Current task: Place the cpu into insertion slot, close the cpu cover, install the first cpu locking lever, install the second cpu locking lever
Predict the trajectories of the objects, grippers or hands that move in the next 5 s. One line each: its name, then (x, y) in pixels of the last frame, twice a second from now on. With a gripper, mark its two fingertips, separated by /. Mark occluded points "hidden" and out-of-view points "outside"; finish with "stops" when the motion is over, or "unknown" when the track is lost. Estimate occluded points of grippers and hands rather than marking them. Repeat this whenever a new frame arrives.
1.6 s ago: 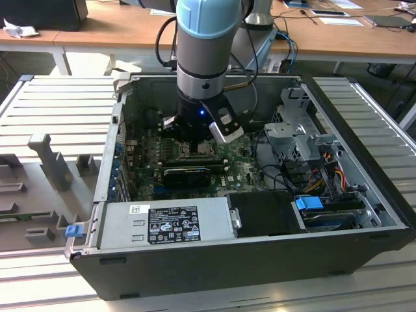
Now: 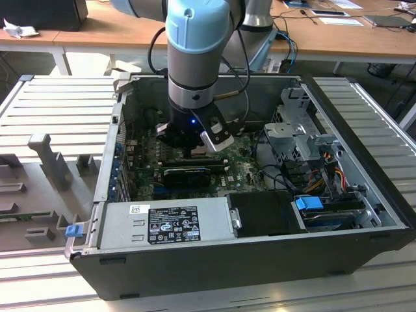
gripper: (188, 164)/(188, 164) (188, 165)/(187, 165) (187, 166)/(186, 166) (183, 167)/(183, 167) (180, 168)/(180, 168) (180, 167)/(179, 167) (179, 166)/(178, 166) stops

